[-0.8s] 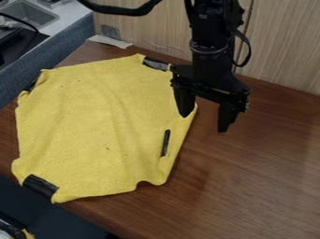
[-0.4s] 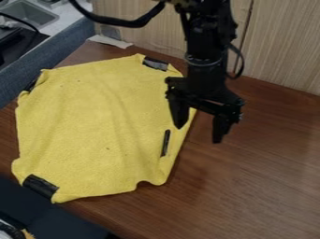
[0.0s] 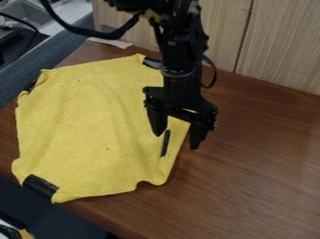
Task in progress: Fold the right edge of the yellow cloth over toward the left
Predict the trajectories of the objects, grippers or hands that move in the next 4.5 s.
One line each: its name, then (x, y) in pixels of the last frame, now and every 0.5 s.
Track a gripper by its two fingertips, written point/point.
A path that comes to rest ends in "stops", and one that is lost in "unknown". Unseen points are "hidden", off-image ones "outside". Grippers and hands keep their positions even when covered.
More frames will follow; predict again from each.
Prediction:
yellow cloth: (99, 126) (99, 126) (99, 128) (101, 131) (97, 125) (91, 122) (86, 121) (85, 121) stops
black robot gripper: (158, 136)/(194, 149) (158, 144)/(181, 152) (162, 152)/(170, 153) (165, 152)/(173, 154) (152, 119)/(160, 120) (125, 104)/(132, 105) (100, 110)/(108, 111) (90, 108)/(105, 111) (79, 98)/(105, 103) (71, 91)/(106, 97)

